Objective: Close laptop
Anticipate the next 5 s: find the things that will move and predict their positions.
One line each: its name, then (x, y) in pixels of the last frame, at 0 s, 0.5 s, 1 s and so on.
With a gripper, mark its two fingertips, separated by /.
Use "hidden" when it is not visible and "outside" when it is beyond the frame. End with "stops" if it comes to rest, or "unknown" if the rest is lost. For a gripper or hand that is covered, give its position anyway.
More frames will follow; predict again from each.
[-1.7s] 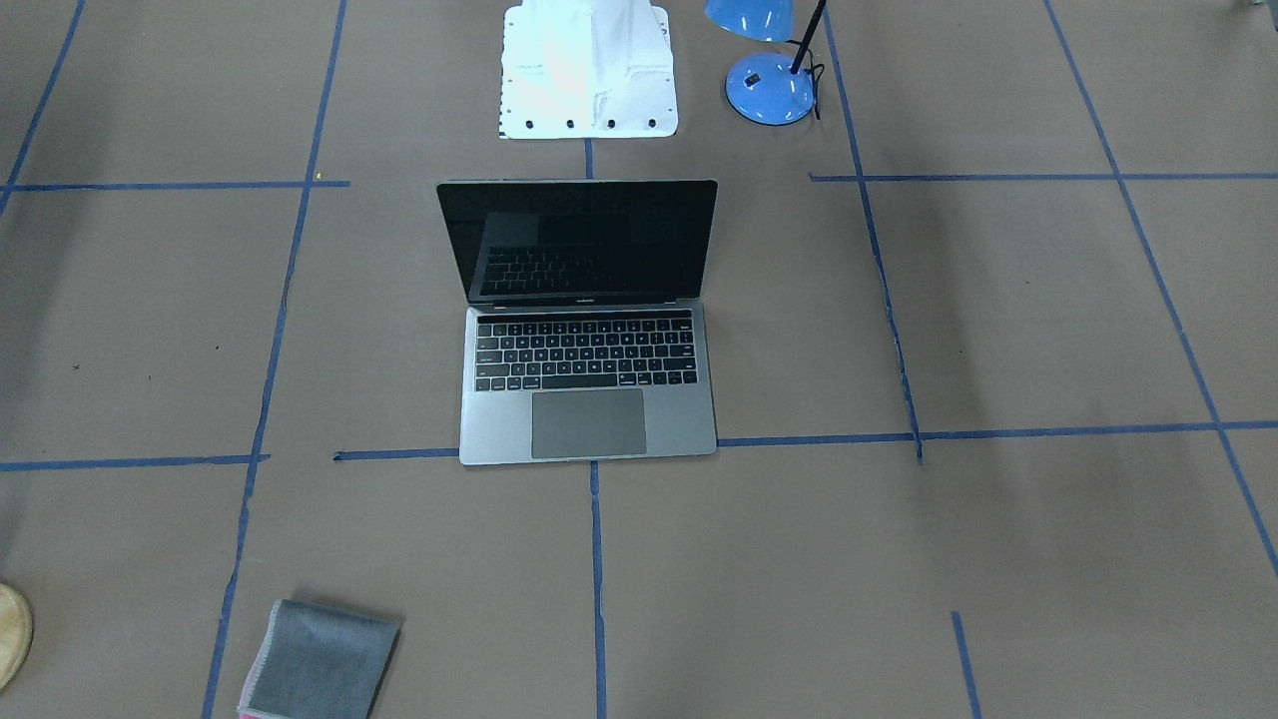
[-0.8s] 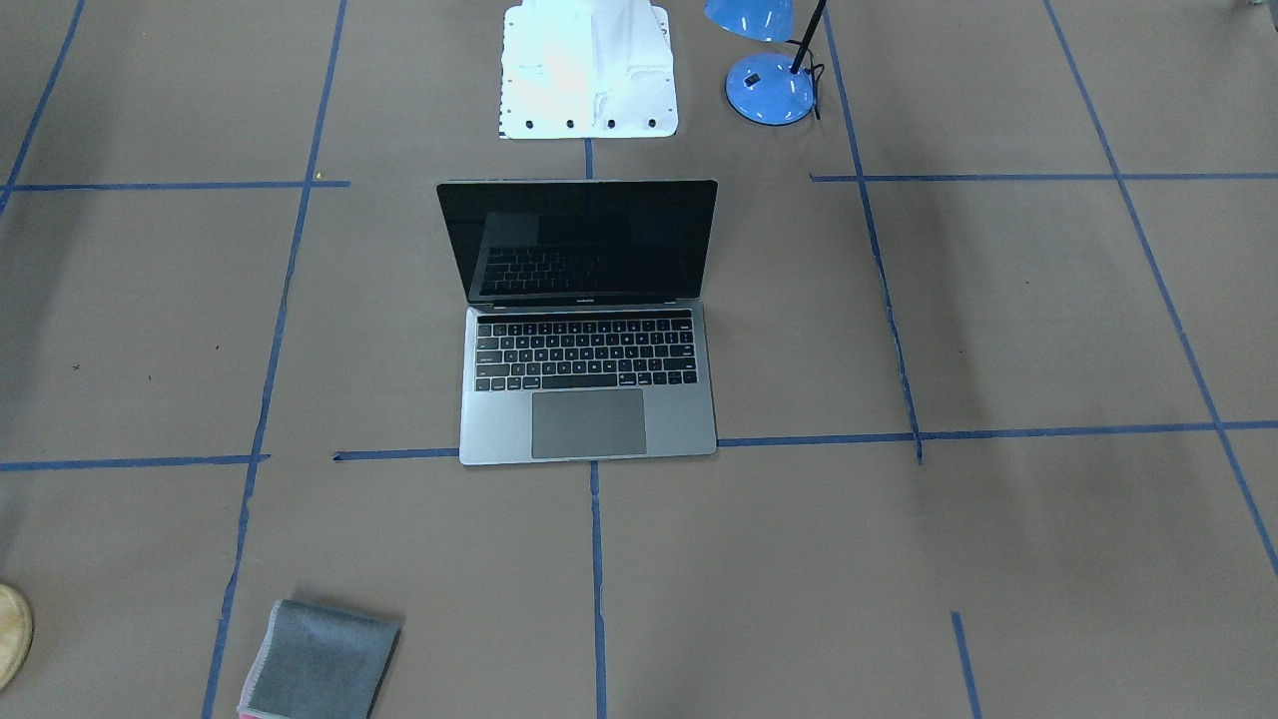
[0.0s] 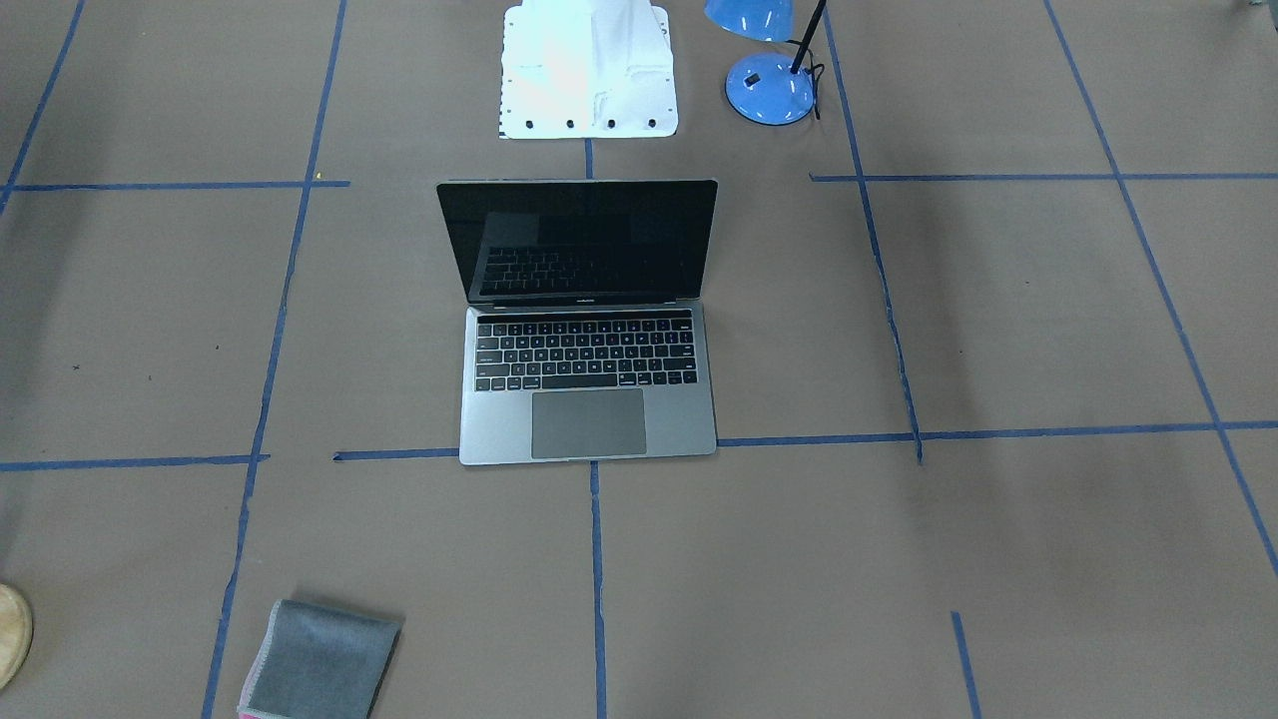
robot's left gripper: outside outside outside/(1203, 167) (1027, 145)/(947, 136) (828, 115)/(781, 110) (742, 88)/(741, 88) (704, 81)/(703, 81) (675, 96)/(674, 96) (655, 125)/(654, 124) (651, 157)/(650, 157) (653, 199)/(653, 199)
robot's right gripper: outside outside outside outside outside (24, 282)/(10, 286) (218, 211)/(218, 211) (371, 198)/(371, 198) (468, 189)/(468, 189) (504, 189)/(504, 189) (491, 211)/(491, 211)

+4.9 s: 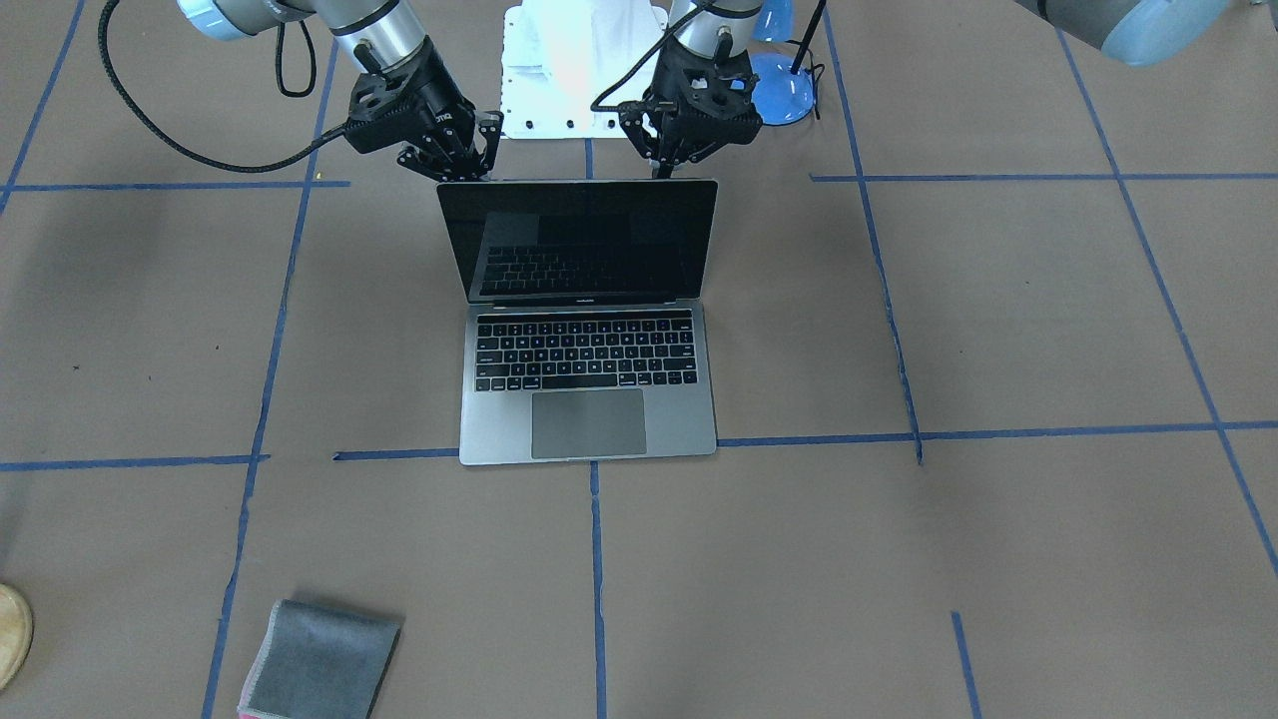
silver laptop: (583, 324) (584, 352) (585, 380) stops
robot's left gripper: (653, 188)/(653, 188) (663, 234)/(662, 234) (663, 267)/(663, 267) (666, 324)/(665, 324) (665, 363)/(664, 363) (664, 383)/(663, 383) (668, 407)/(667, 407) (670, 409)/(670, 410) (683, 410)/(656, 412) (822, 408)/(753, 416) (1032, 387)/(956, 387)
robot's right gripper: (495, 206)/(495, 206) (491, 244)/(491, 244) (489, 299)/(489, 299) (492, 341)/(492, 341) (488, 374)/(488, 374) (497, 400)/(497, 400) (475, 394)/(474, 394) (461, 396)/(402, 396) (403, 390)/(329, 389) (295, 356)/(213, 360) (110, 293)/(10, 308)

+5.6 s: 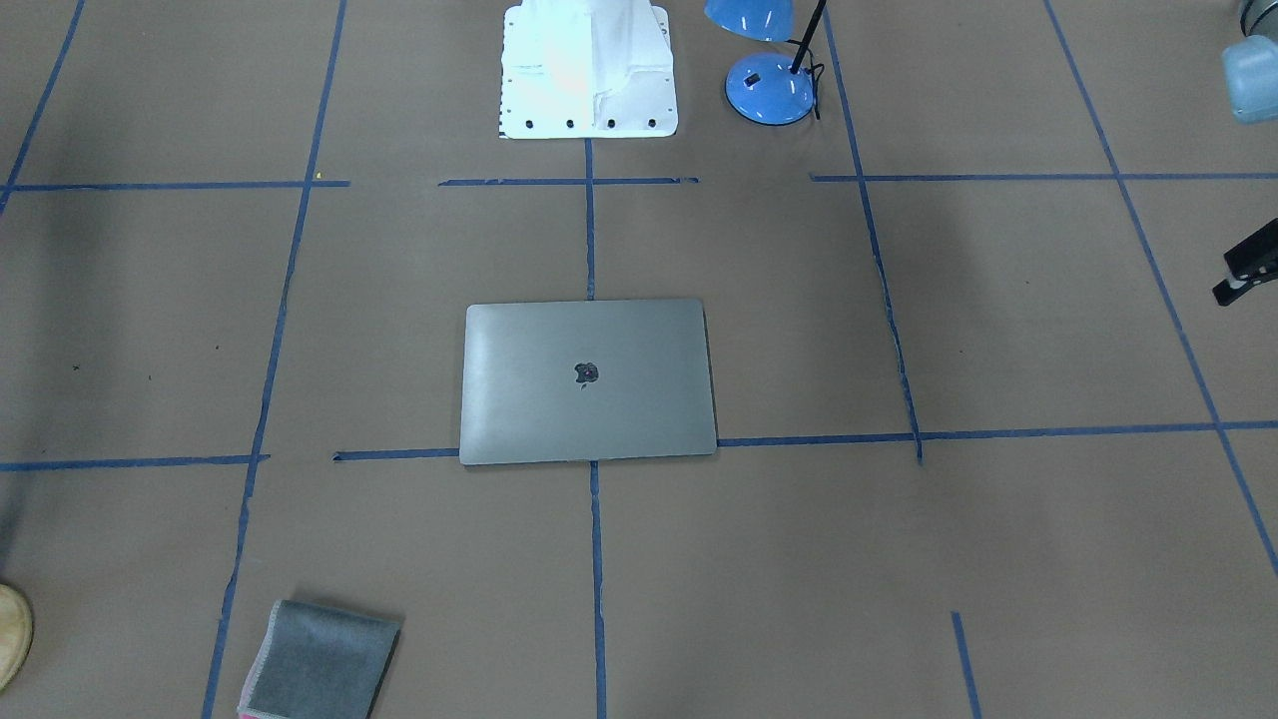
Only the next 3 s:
robot's left gripper: outside/(1218, 304) outside outside stops

